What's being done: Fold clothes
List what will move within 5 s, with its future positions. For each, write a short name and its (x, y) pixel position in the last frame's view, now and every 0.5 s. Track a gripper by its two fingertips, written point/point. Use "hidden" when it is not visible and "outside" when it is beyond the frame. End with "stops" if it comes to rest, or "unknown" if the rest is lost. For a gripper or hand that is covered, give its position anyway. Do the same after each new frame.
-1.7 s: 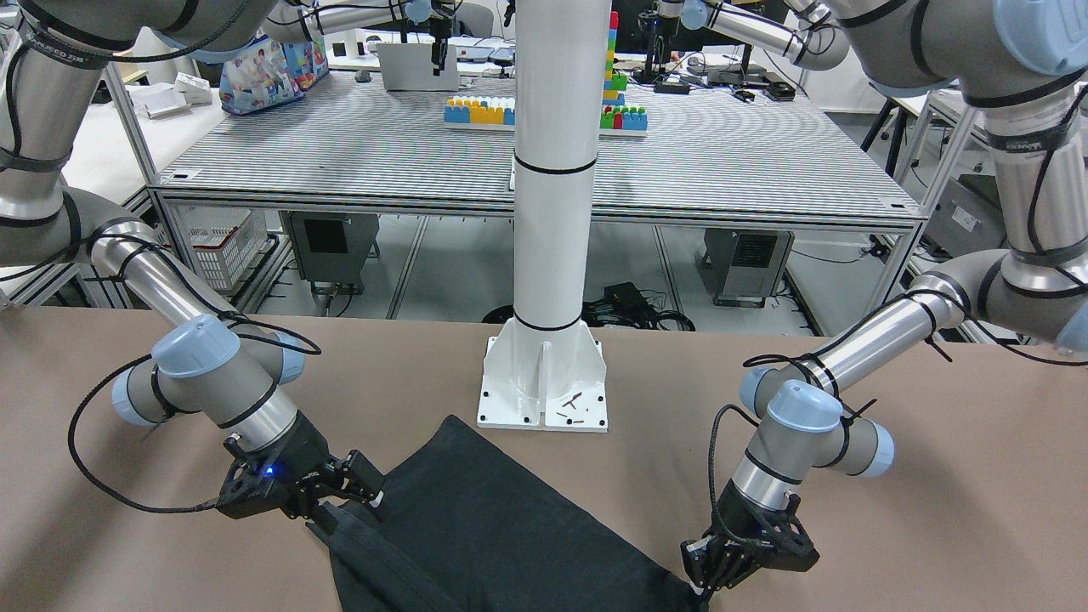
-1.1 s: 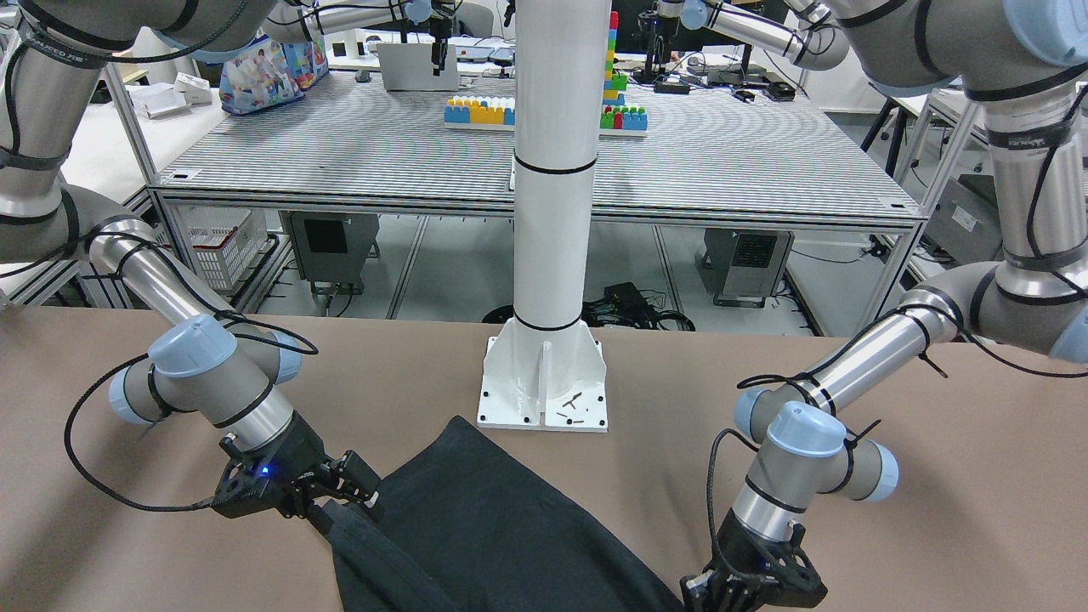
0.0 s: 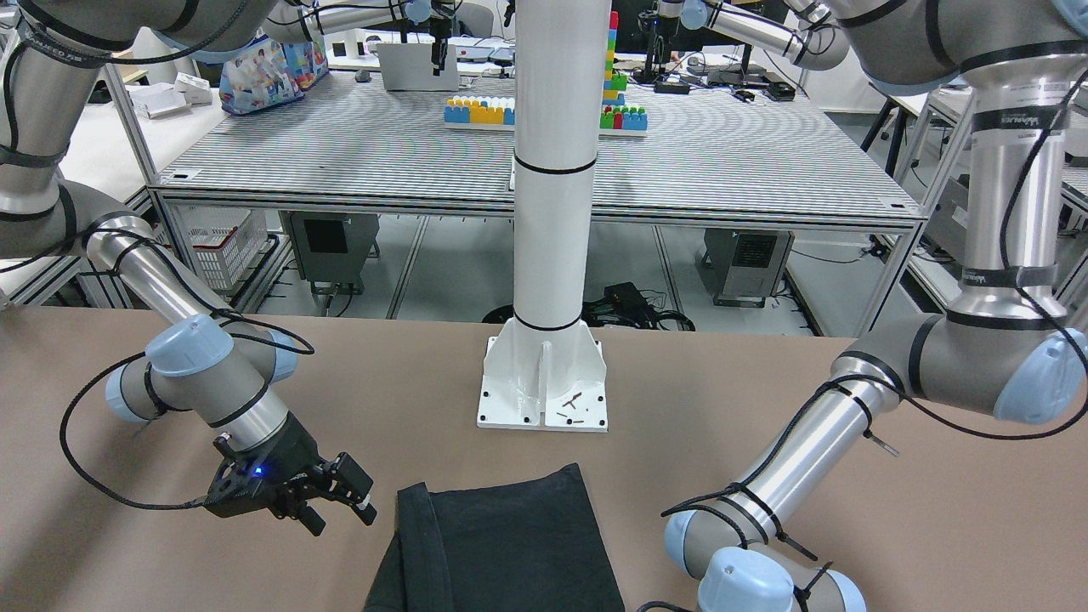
left gripper: (318, 532)/(371, 520) (320, 534)/(373, 522) (323, 536)/(376, 523) (340, 544)/(396, 532) (379, 562)/(446, 553) outside outside outside outside outside outside

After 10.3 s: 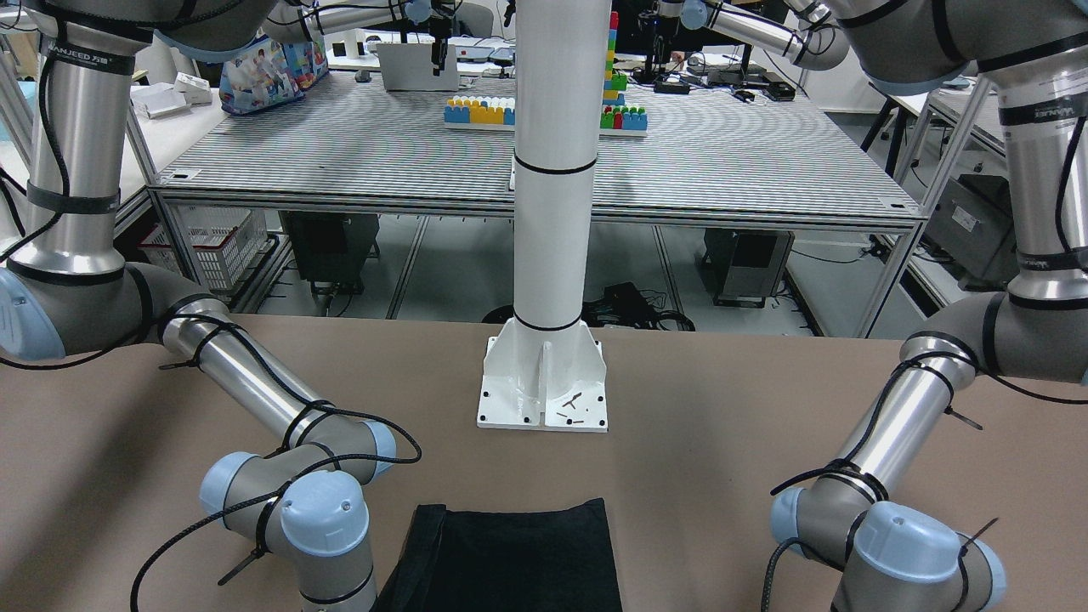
left gripper: outside outside outside outside outside (383, 548)/(436, 531) (384, 547)/(433, 530) (389, 552)/(435, 538) (394, 557)/(436, 546) (410, 557)/(444, 548) (432, 553)/(455, 546)

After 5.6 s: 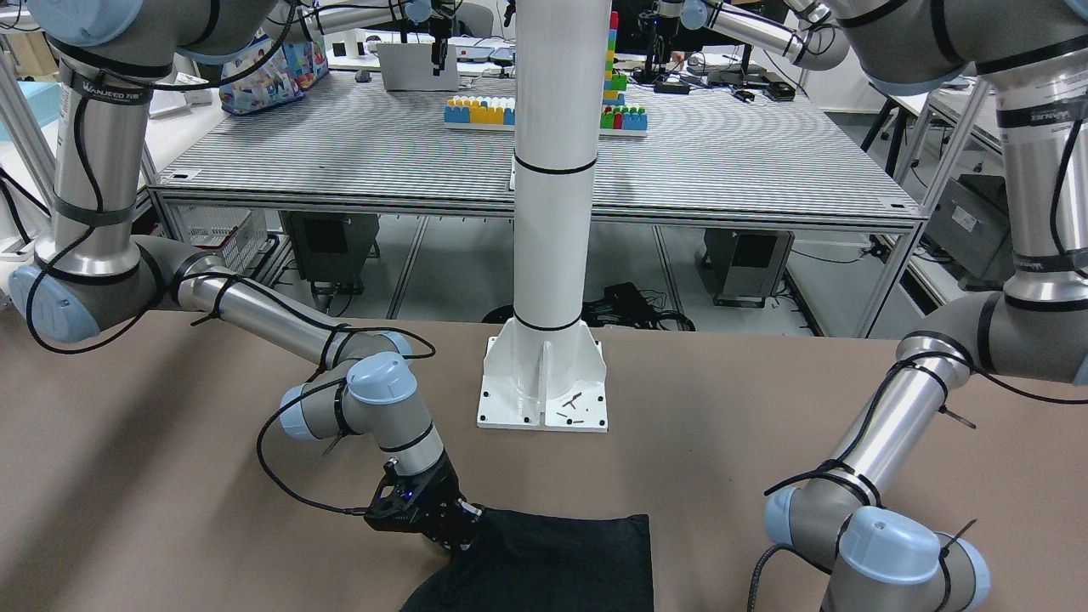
black garment: (542, 571) (545, 568) (547, 566) (547, 566) (547, 566) (547, 566) (545, 563) (541, 560) (525, 543) (507, 524) (491, 537)
left gripper: (459, 549)/(468, 544) (466, 540)/(475, 535) (471, 534)/(479, 529) (470, 534)/(479, 529) (469, 535)/(478, 530) (468, 535)/(476, 530) (466, 530)/(474, 525) (463, 523)/(471, 518) (457, 486)/(466, 481) (451, 443)/(459, 438) (433, 468)/(442, 463)
right gripper: outside outside outside (645, 533)/(686, 556) (639, 526)/(678, 546) (632, 519)/(670, 536) (631, 511)/(657, 522) (632, 503)/(642, 507) (625, 477)/(632, 481) (616, 449)/(623, 452) (607, 484)/(614, 487)

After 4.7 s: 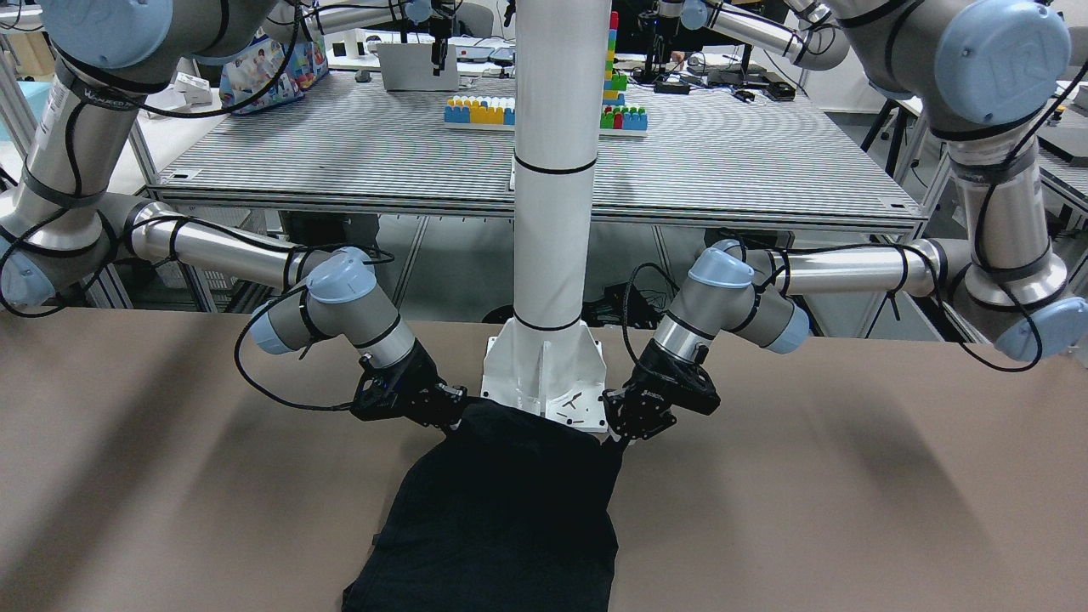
black garment: (501, 518) (487, 544) (472, 570) (456, 591) (445, 598) (445, 602) (443, 603) (438, 602) (431, 602) (414, 600) (413, 600)
left gripper: (449, 430)/(457, 425) (427, 485)/(435, 480) (405, 539)/(413, 535) (382, 587)/(391, 583) (367, 609)/(377, 603) outside outside outside outside outside outside
right gripper: (614, 440)/(620, 444) (603, 502)/(611, 507) (593, 565)/(601, 569) (587, 603)/(595, 609) outside outside outside outside outside outside outside

